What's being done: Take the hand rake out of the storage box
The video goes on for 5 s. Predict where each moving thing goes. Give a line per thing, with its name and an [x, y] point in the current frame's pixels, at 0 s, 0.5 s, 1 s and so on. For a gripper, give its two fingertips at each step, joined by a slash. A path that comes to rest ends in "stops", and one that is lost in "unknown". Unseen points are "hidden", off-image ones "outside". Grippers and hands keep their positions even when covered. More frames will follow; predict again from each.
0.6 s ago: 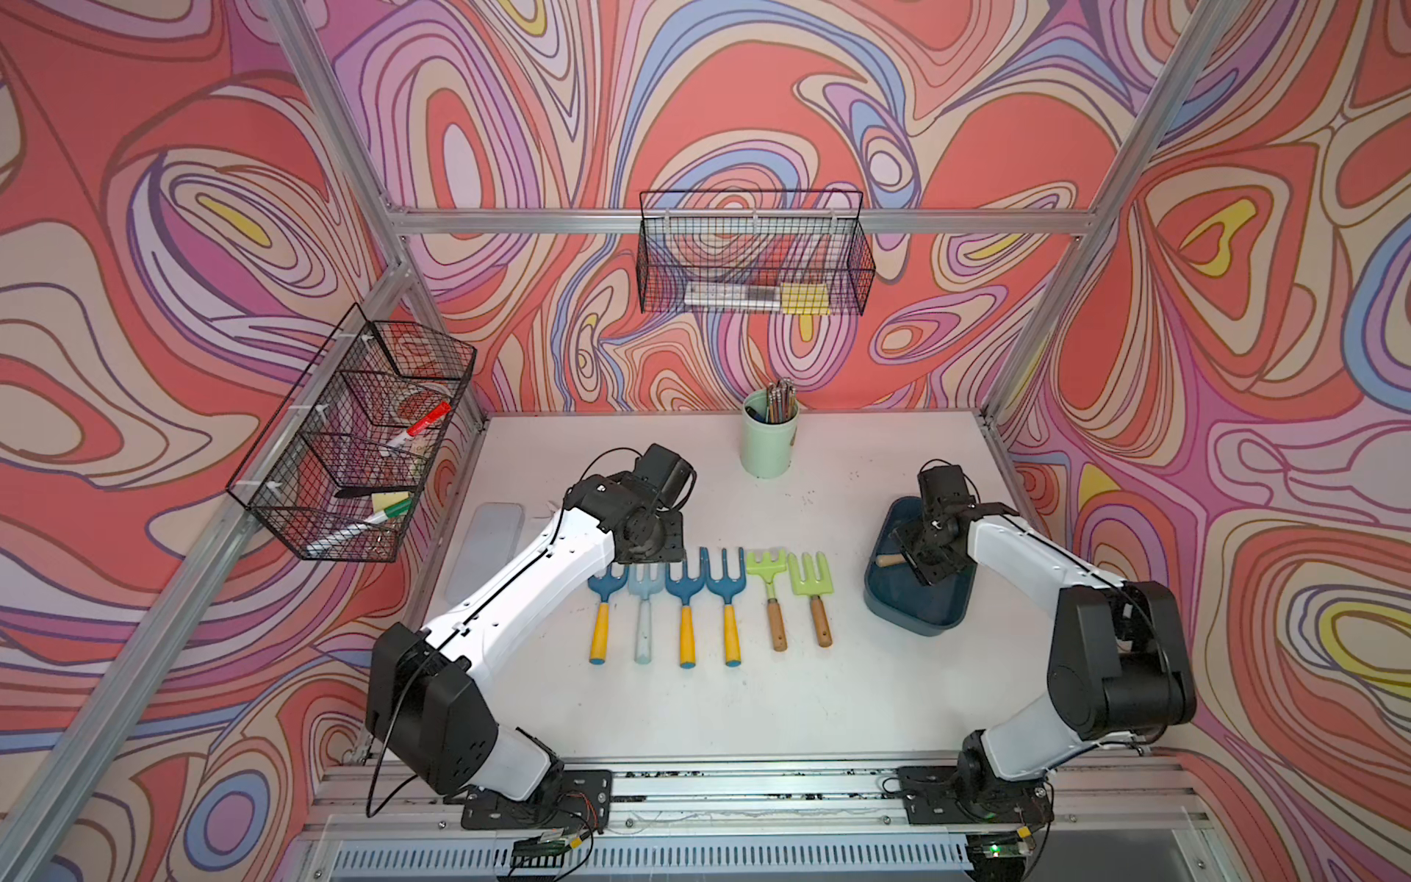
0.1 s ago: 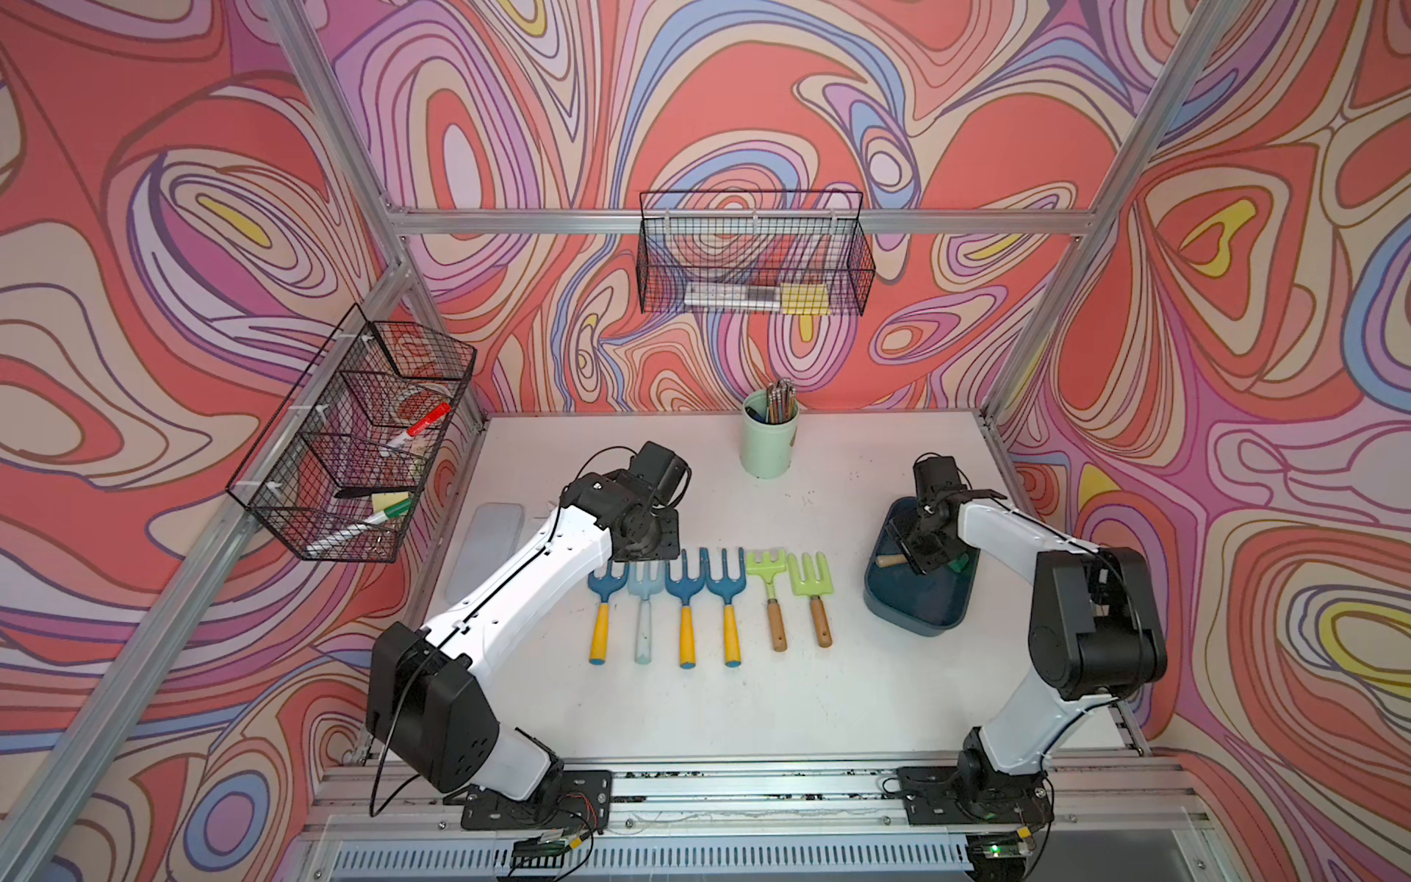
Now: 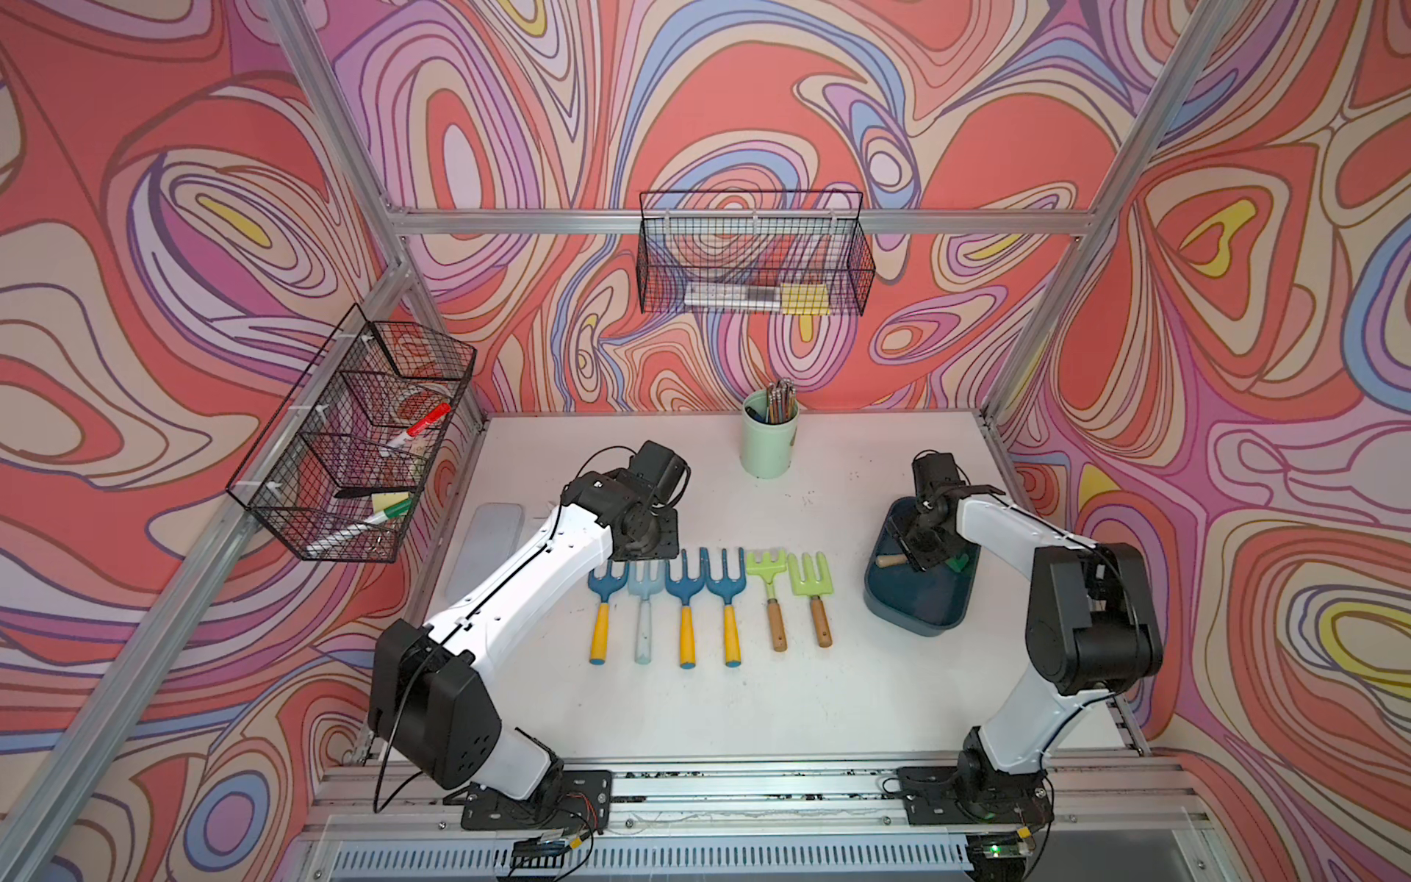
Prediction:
dark green hand rake with wooden handle: [924, 560] [924, 559] [924, 556] [934, 549] [958, 537] [933, 509] [874, 533] [853, 587] [857, 603] stops
dark teal storage box: [919, 567] [919, 567] [923, 567] [939, 566] [954, 562] stops
left gripper: [626, 560]/[661, 560] [617, 554]/[653, 551] [610, 548]/[645, 544] [606, 547]/[641, 543] stops
right gripper: [922, 569]/[922, 549] [920, 566]/[920, 550] [922, 563]/[919, 551] [936, 558]/[927, 551] [963, 548]/[951, 545] [939, 527]/[926, 525] [883, 552]/[870, 552] [863, 603]/[849, 603] [866, 616]/[853, 616] stops

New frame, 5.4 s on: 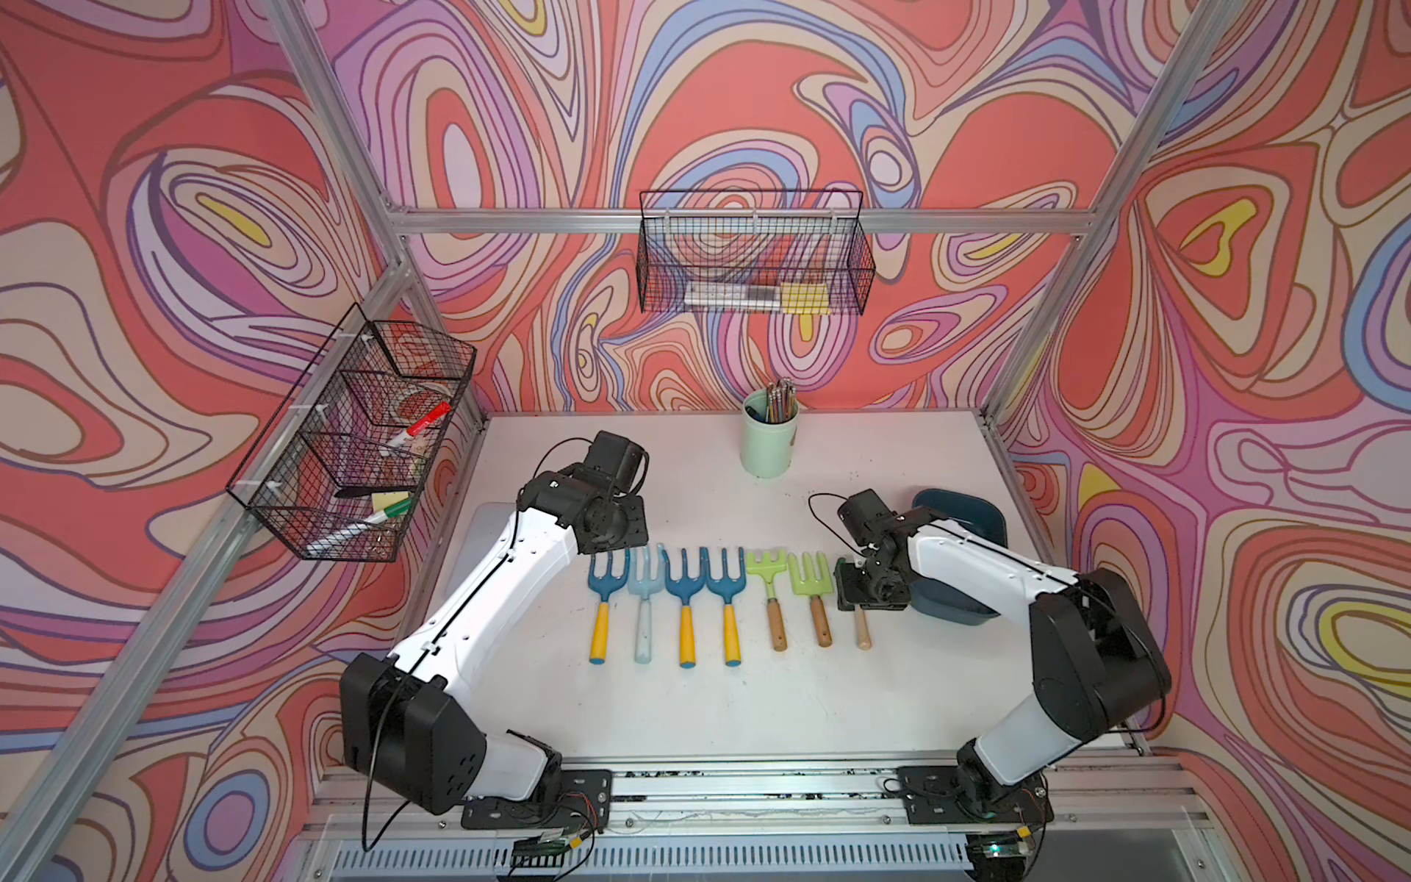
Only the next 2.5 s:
left gripper: [597, 549]/[633, 545] [571, 542]/[604, 534] [565, 550]/[597, 541] stops
right gripper: [878, 606]/[844, 606] [875, 545]/[842, 542] [918, 537]/[887, 531] stops

